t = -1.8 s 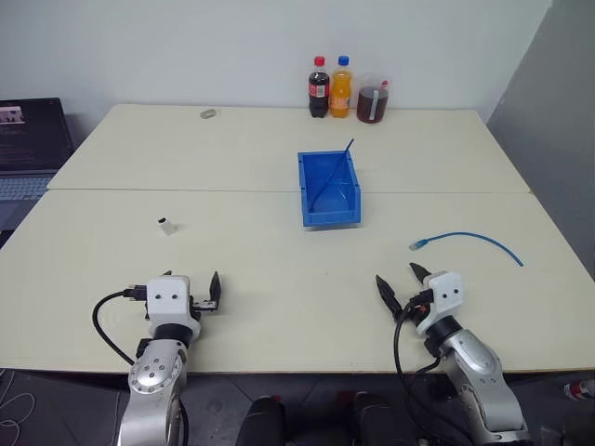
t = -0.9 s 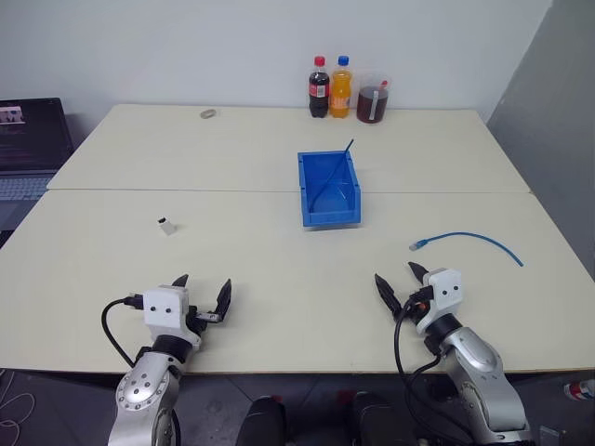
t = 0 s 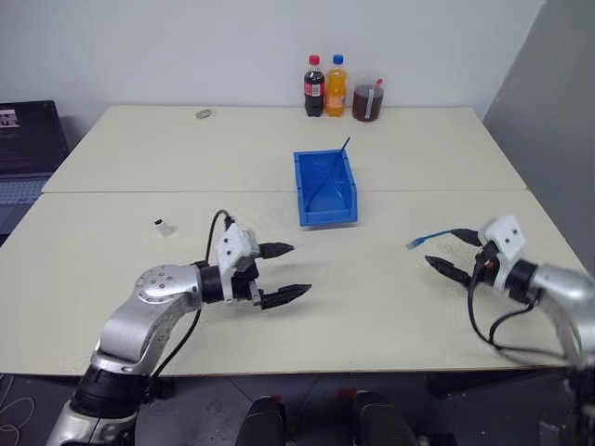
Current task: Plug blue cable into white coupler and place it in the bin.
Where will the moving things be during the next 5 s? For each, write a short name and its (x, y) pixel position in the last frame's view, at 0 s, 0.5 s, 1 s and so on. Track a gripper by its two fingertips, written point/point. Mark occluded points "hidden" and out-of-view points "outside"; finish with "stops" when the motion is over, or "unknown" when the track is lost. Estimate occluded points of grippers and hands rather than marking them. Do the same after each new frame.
blue ethernet cable: (468, 235) (468, 235) (470, 239) (394, 262) (343, 276) (334, 276) (333, 277) (333, 279) (333, 280) (360, 246) (387, 212)
left gripper: (295, 247)/(311, 285) (311, 249)/(325, 291) (310, 252)/(324, 293) (258, 269)/(275, 306) (228, 280)/(247, 314) (237, 274)/(256, 307) (258, 271)/(274, 303) (271, 280)/(279, 298) (282, 287)/(284, 295) (295, 265)/(297, 272) (309, 242)/(311, 250)
right gripper: (424, 256)/(450, 231) (430, 257)/(436, 227) (425, 252)/(428, 242) (349, 273)/(351, 265) (299, 288)/(299, 277) (300, 297)/(298, 269) (320, 306)/(323, 265) (329, 304)/(337, 264) (337, 305)/(349, 265) (326, 278)/(340, 249) (315, 251)/(331, 234)

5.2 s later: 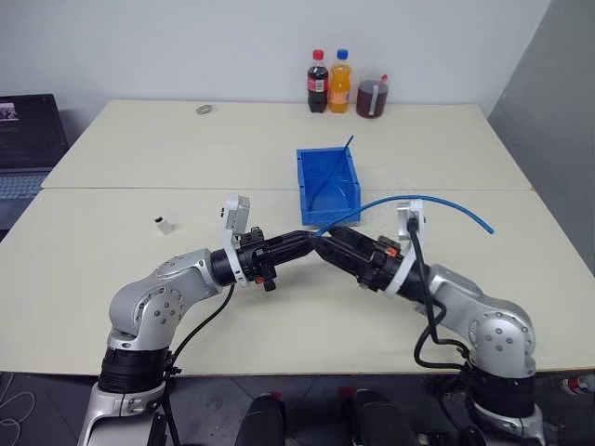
blue ethernet cable: (398, 199) (401, 200) (402, 202) (396, 206) (394, 206) (393, 206) (392, 205) (392, 205) (393, 206) (400, 210) (409, 224)
white coupler: (165, 226) (165, 226) (165, 226) (165, 226) hidden hidden hidden hidden hidden hidden (284, 276)
left gripper: (314, 233)/(316, 242) (317, 236)/(318, 243) (311, 243)/(316, 252) (273, 266)/(290, 291) (213, 245)/(245, 256) (175, 238)/(214, 238) (144, 231)/(189, 223) (148, 227)/(186, 220) (160, 225)/(176, 221) (193, 233)/(205, 233) (297, 278)/(299, 291)
right gripper: (311, 240)/(327, 228) (307, 232)/(316, 226) (309, 231)/(313, 227) (304, 240)/(308, 235) (304, 241)/(308, 236) (305, 241)/(308, 235) (305, 241)/(309, 235) (305, 241)/(309, 235) (306, 241)/(309, 236) (312, 249)/(316, 243) (321, 273)/(323, 265)

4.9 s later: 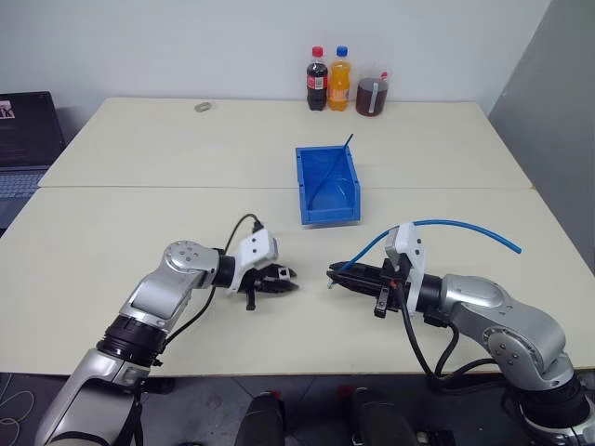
blue ethernet cable: (417, 224) (377, 224) (357, 231) (340, 238) (333, 238) (323, 238) (323, 235) (346, 219) (382, 160) (374, 115) (383, 146)
white coupler: (284, 273) (287, 289) (287, 290) (287, 291) (287, 292) hidden hidden (296, 281) (315, 217) (322, 176) (329, 199)
left gripper: (297, 274)/(299, 287) (301, 292)/(299, 305) (301, 292)/(299, 305) (300, 292)/(299, 305) (300, 292)/(299, 306) (299, 295)/(298, 308) (298, 294)/(297, 310) (294, 282)/(297, 313) (268, 216)/(288, 248) (276, 173)/(302, 203) (276, 179)/(303, 207)
right gripper: (326, 273)/(329, 266) (297, 271)/(300, 263) (284, 278)/(287, 269) (272, 284)/(276, 275) (272, 285)/(275, 277) (271, 289)/(274, 281) (274, 287)/(277, 279) (286, 270)/(288, 262) (314, 208)/(316, 200) (323, 163)/(324, 154) (359, 191)/(372, 160)

